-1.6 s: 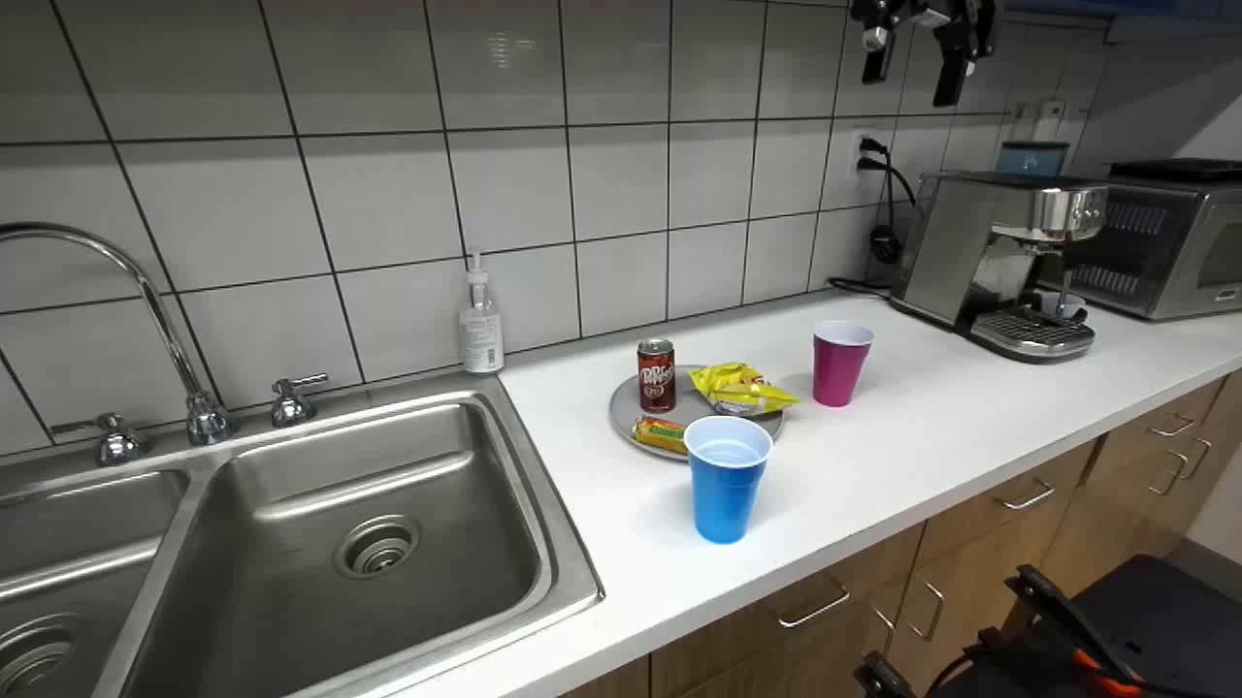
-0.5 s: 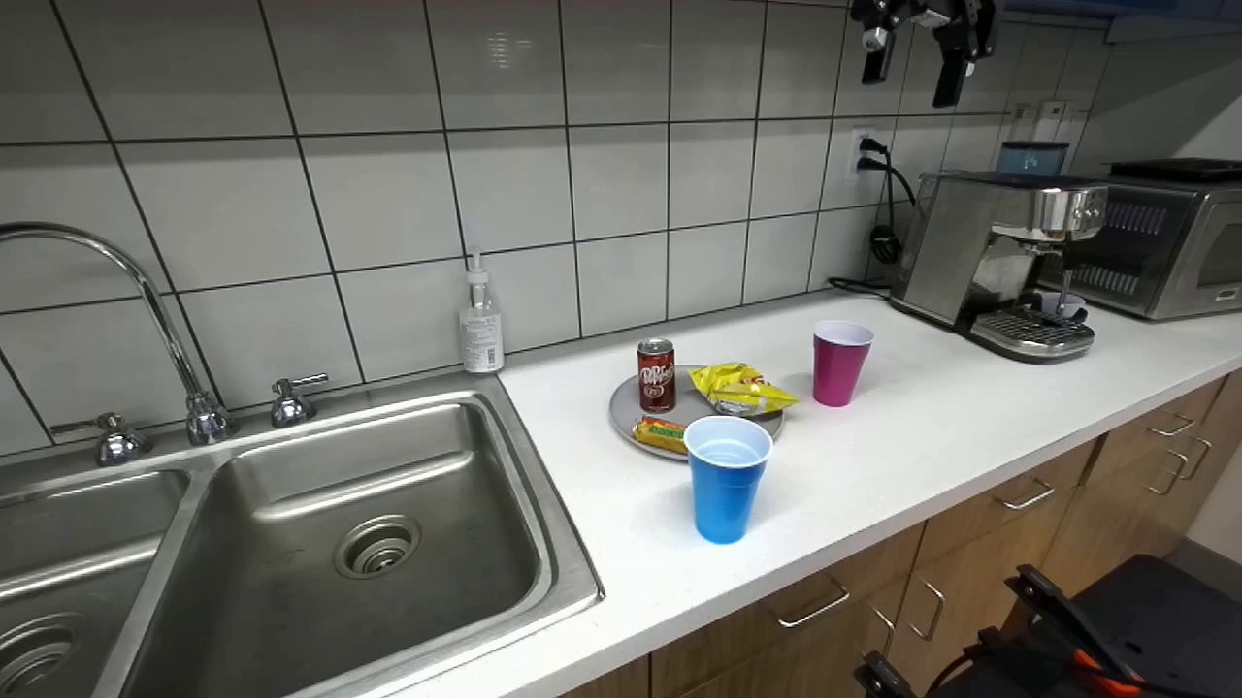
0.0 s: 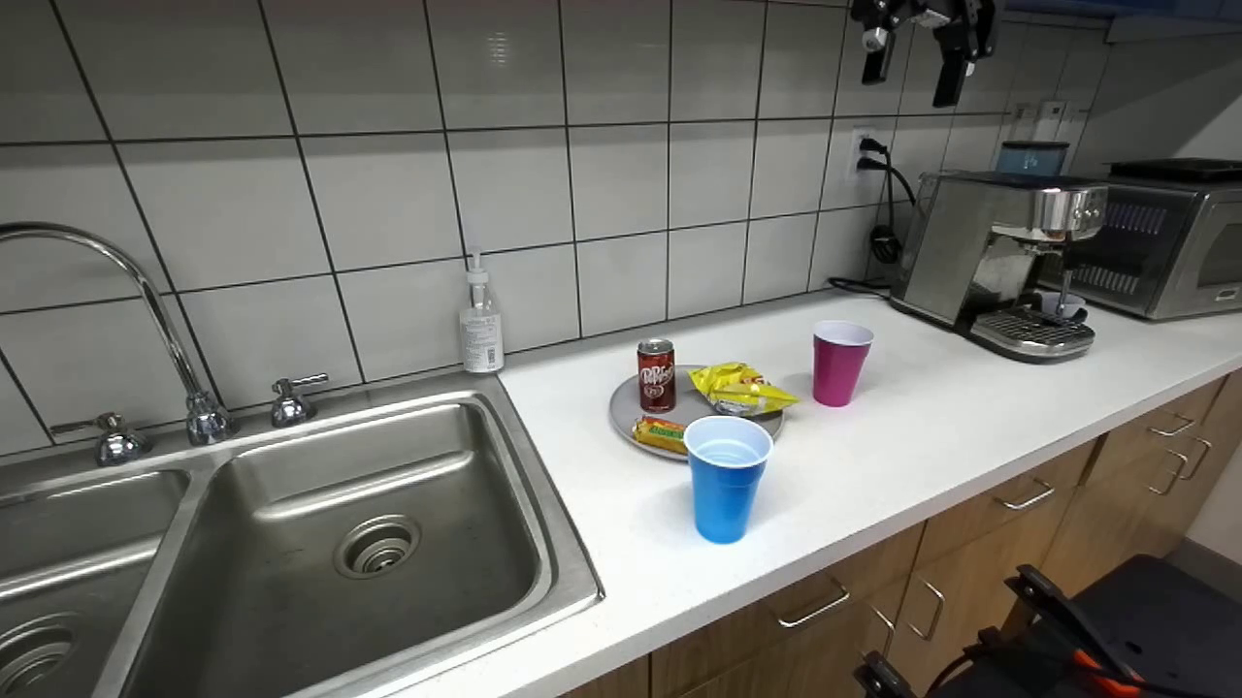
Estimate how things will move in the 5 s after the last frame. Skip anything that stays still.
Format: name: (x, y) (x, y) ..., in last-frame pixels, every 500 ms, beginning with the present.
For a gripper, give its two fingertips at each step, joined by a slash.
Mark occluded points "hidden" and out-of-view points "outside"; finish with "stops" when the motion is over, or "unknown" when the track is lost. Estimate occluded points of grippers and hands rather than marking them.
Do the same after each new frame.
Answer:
gripper: (941, 106)/(879, 85) (937, 117)/(876, 97) (931, 150)/(870, 133) (923, 196)/(865, 188) (910, 243)/(856, 243) (884, 280)/(831, 285) (862, 305)/(811, 314) (860, 309)/(809, 318) (860, 309)/(809, 318) (855, 315)/(805, 325) (831, 327)/(786, 341)

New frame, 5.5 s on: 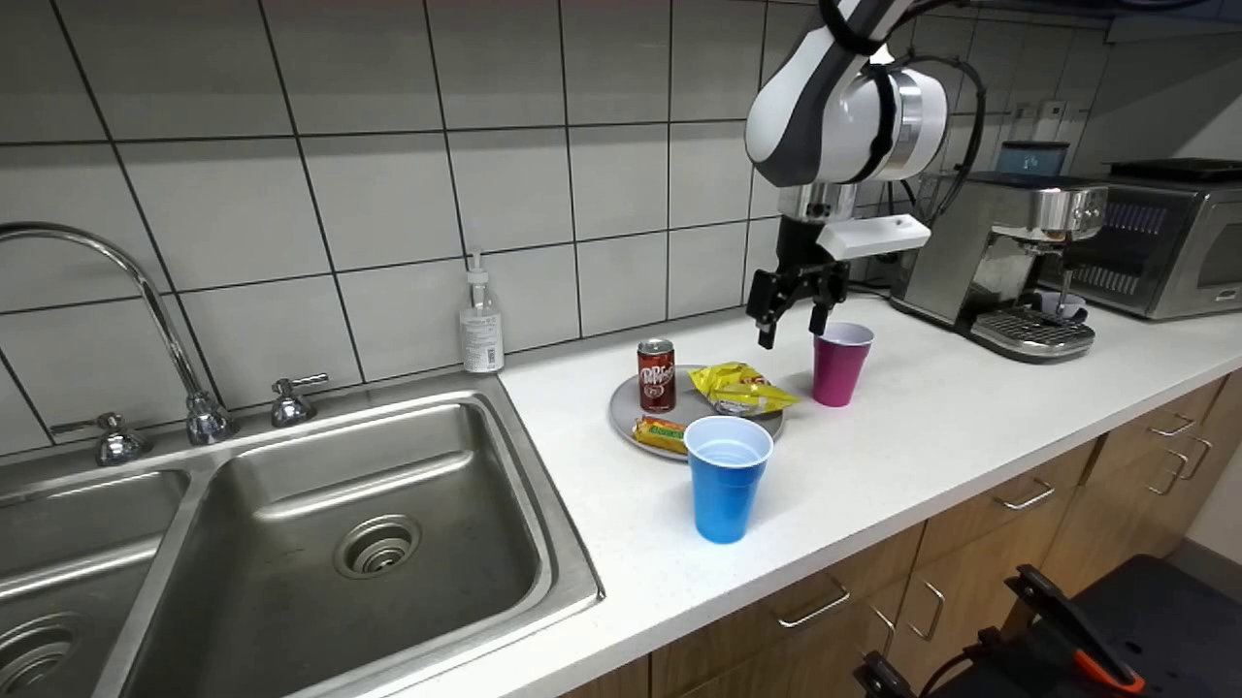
yellow chip bag: (741, 390) (741, 390) (741, 390) (741, 390) (741, 390) (741, 390) (741, 390) (739, 386) (734, 376) (731, 362) (736, 343)
gripper: (813, 333)/(769, 347) (800, 340)/(757, 355) (786, 348)/(745, 363) (779, 357)/(738, 373) (776, 364)/(735, 380) (773, 366)/(731, 380) (763, 373)/(735, 382) (747, 376)/(744, 377) (745, 375)/(744, 375) (738, 347)/(738, 347) (746, 321)/(746, 322)

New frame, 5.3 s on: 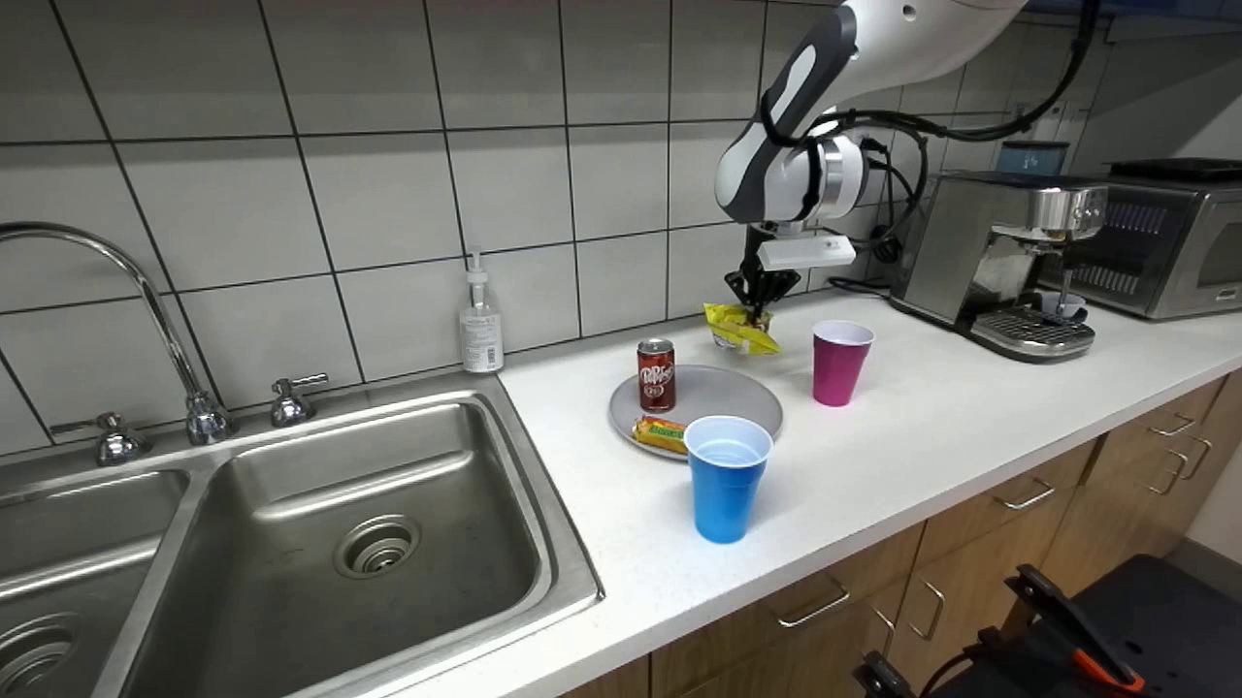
yellow chip bag: (739, 330) (745, 337) (750, 343) stops
gripper: (753, 322)/(753, 322) (764, 332)/(756, 333) (771, 322)/(737, 326) (758, 305)/(714, 311) (729, 302)/(686, 309) (712, 306)/(672, 317) (701, 318)/(666, 332) (689, 328)/(656, 344) (683, 344)/(652, 361) (680, 348)/(649, 365) (676, 355)/(651, 371)

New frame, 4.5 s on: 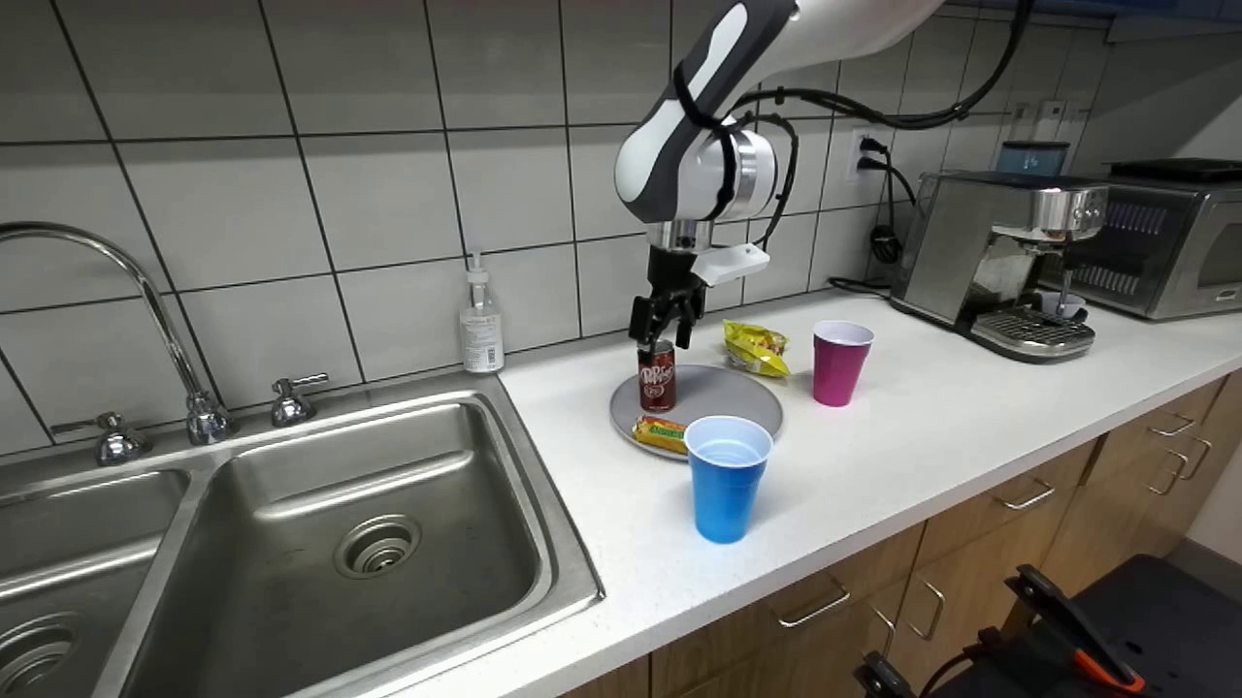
red Dr Pepper can: (656, 376) (656, 376) (656, 376) (645, 371) (635, 366) (609, 361) (584, 368) (579, 374) stops
gripper: (680, 348)/(649, 365) (675, 356)/(651, 372) (673, 358)/(654, 371) (669, 358)/(650, 372) (651, 348)/(632, 361) (625, 341)/(606, 355) (601, 349)/(582, 363) (594, 354)/(576, 369) (596, 354)/(577, 369) (598, 361)/(579, 377) (605, 341)/(577, 362)

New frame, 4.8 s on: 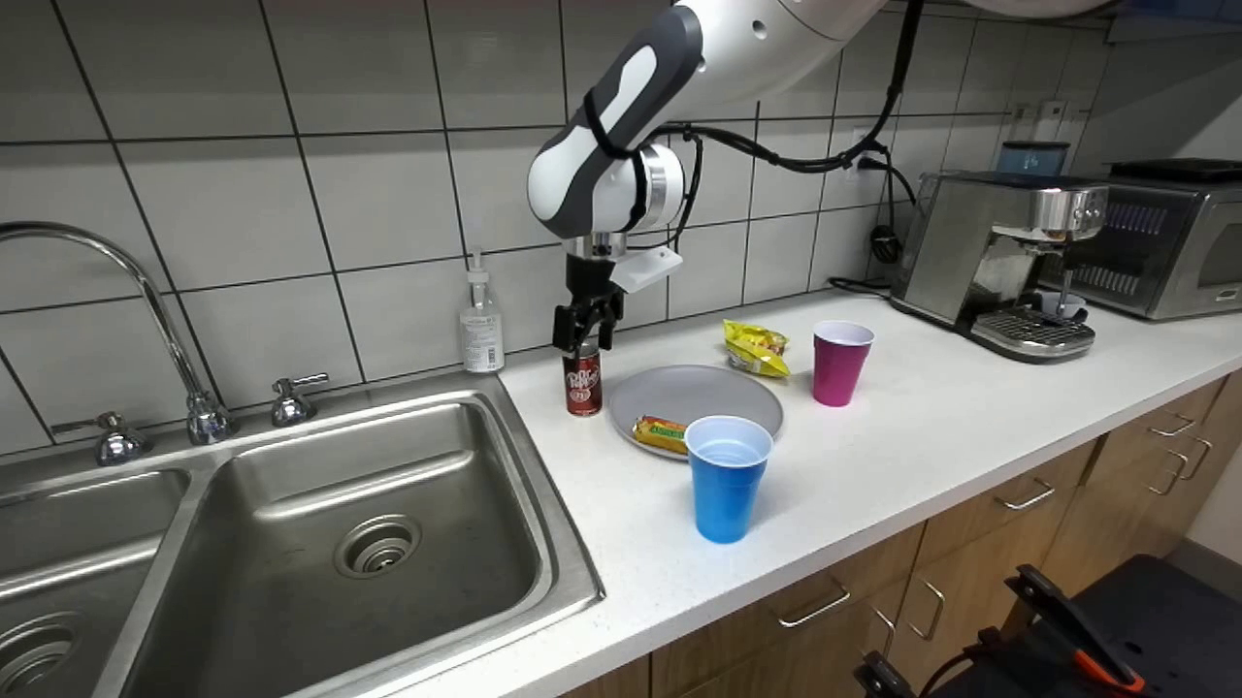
gripper: (602, 349)/(574, 371) (617, 329)/(589, 349) (647, 331)/(622, 351) (662, 333)/(638, 354) (663, 334)/(639, 355) (663, 335)/(639, 356) (663, 356)/(640, 378) (667, 370)/(644, 395) (681, 374)/(662, 403) (692, 386)/(674, 416) (688, 397)/(665, 428)

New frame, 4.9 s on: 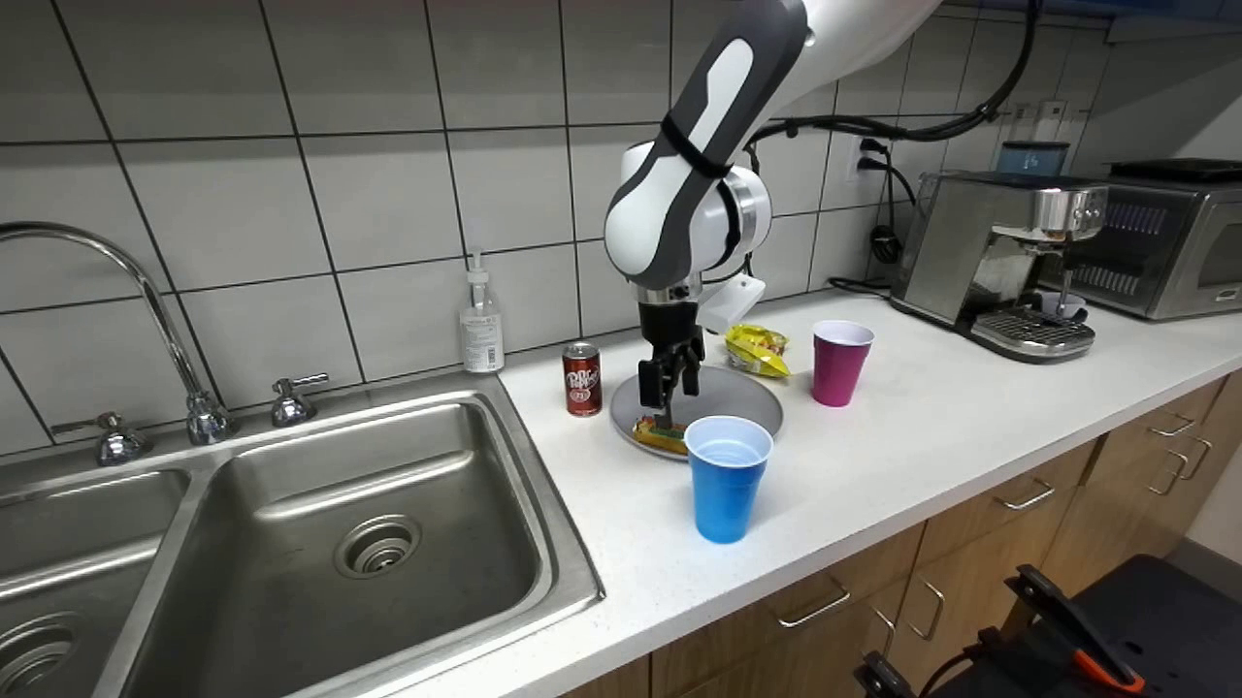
orange wrapped granola bar: (666, 436) (666, 436) (666, 436) (666, 436) (666, 436) (668, 435) (670, 435) (673, 433) (677, 431) (660, 431) (640, 432)
gripper: (689, 395)/(667, 426) (689, 407)/(663, 439) (698, 408)/(669, 439) (695, 411)/(665, 442) (692, 409)/(661, 439) (691, 409)/(660, 439) (691, 409)/(660, 439) (683, 423)/(669, 437) (683, 423)/(669, 437) (675, 406)/(661, 420) (649, 409)/(634, 423)

